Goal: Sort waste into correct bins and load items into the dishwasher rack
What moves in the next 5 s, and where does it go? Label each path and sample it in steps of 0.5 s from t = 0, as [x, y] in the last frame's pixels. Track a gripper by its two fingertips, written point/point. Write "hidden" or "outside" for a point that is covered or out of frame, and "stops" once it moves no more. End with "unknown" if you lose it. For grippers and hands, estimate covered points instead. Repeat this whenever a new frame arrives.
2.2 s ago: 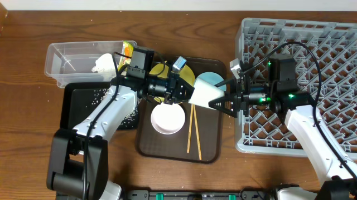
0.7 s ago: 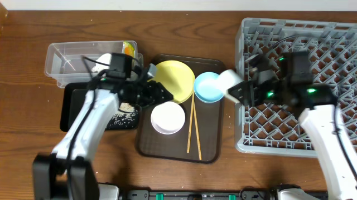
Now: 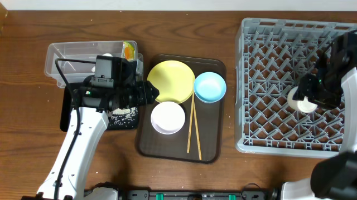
white cup: [302, 100] [305, 104] [306, 103] [306, 104] hidden hidden [306, 107] stops
light blue bowl: [210, 87] [210, 87] [210, 87] [210, 87] [210, 87] [210, 87] [210, 87] [208, 87] [211, 87] [240, 58] [273, 34]
robot's left gripper: [148, 94]/[158, 92] [147, 94]/[157, 92] [147, 95]/[157, 93] [147, 95]/[157, 93] [131, 107]/[145, 104] [126, 107]/[143, 104] stops
robot's right gripper: [296, 99]/[313, 104] [298, 102]/[315, 108] [301, 101]/[317, 107] [293, 96]/[321, 106] [275, 71]/[295, 77] [212, 62]/[231, 56] [210, 82]/[225, 78] [221, 83]/[222, 83] [226, 84]/[226, 84] [254, 46]/[254, 46] [315, 21]/[315, 21]

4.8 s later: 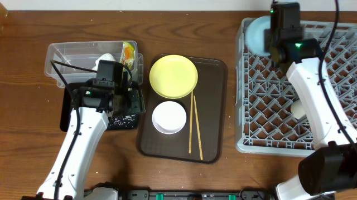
light blue bowl: [262, 36] [291, 30] [320, 24] [295, 29] [281, 36] [271, 44] hidden [267, 49] stops
pale pink bowl: [169, 118] [169, 118] [169, 118] [169, 118] [169, 118] [169, 118] [169, 118] [169, 118] [169, 118] [176, 112] [194, 88]
robot's left gripper: [126, 107]/[144, 104] [126, 107]/[144, 104] [126, 107]/[144, 104] [126, 107]/[144, 103] [126, 107]/[144, 103] [126, 107]/[144, 103] [125, 107]/[143, 104] [108, 114]/[129, 106] stops
robot's right gripper: [291, 31]/[291, 31] [335, 22]/[335, 22] [332, 25]/[332, 25] [305, 32]/[305, 32] [289, 40]/[289, 40] [262, 55]/[272, 54] [237, 45]/[256, 44] [194, 91]/[208, 88] [182, 115]/[188, 113] [187, 112]/[187, 112] [207, 85]/[207, 85]

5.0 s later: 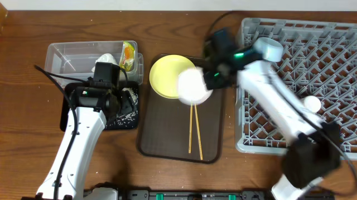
pale pink bowl: [195, 86] [272, 44] [322, 32] [334, 36] [326, 45] [319, 51] hidden hidden [300, 58] stops
robot's right gripper: [211, 81]/[211, 81] [304, 35]/[304, 35] [352, 39]/[352, 39] [341, 54]/[341, 54] [337, 59]/[337, 59] [324, 64]/[324, 64] [292, 69]/[295, 69] [289, 66]/[294, 67] [290, 53]/[291, 53] [283, 58]/[283, 58] [301, 65]/[301, 65]

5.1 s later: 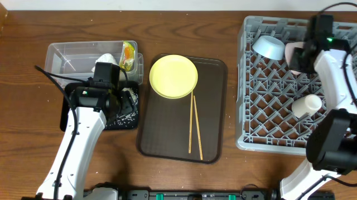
wooden chopstick: [198, 128] [198, 128] [198, 128] [198, 128] [198, 128] [205, 116] [213, 101] [221, 86] [248, 87] [248, 101] hidden
wooden chopstick: [191, 121] [191, 121] [191, 121] [191, 121] [191, 121] [188, 121] [185, 121] [182, 121] stops
robot's right gripper: [306, 67]/[306, 67] [310, 66]/[310, 67] [251, 59]/[260, 61] [204, 99]/[212, 98] [195, 134]/[203, 130] [202, 140]/[206, 139] [204, 137]/[204, 137] [215, 99]/[215, 99] [254, 99]/[254, 99] [246, 106]/[255, 106] [221, 80]/[233, 79]

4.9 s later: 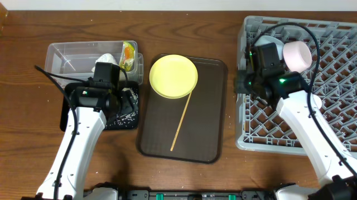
yellow plate: [173, 77] [173, 77] [173, 77] [173, 77] [173, 77] [173, 77] [173, 77] [173, 77] [174, 77] [192, 68] [227, 58]
wooden chopstick: [181, 121] [181, 121] [184, 121] [203, 119] [231, 100] [249, 97] [251, 107] [250, 110] stops
robot's right gripper: [231, 79]/[244, 80] [184, 111]/[197, 108] [180, 122]/[189, 120] [203, 120]/[203, 120] [224, 91]/[224, 91] [258, 93]/[259, 93] [250, 91]/[259, 91] [216, 59]/[229, 58] [190, 82]/[201, 81] [201, 81]/[201, 81] [266, 49]/[266, 49]

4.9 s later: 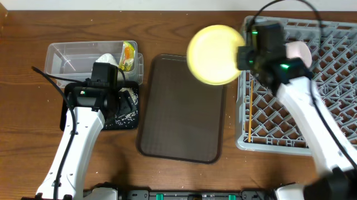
yellow plate: [216, 55] [270, 72] [263, 81] [259, 78] [257, 76] [257, 74] [257, 72] stops
robot's right gripper: [250, 50]/[250, 50] [302, 69]/[302, 69] [285, 73]/[285, 73] [245, 70]/[258, 70] [249, 60]/[263, 61] [256, 90]/[256, 90] [247, 111]/[247, 111] [243, 119]/[243, 119] [240, 121]/[240, 121] [233, 113]/[233, 113] [234, 122]/[234, 122]

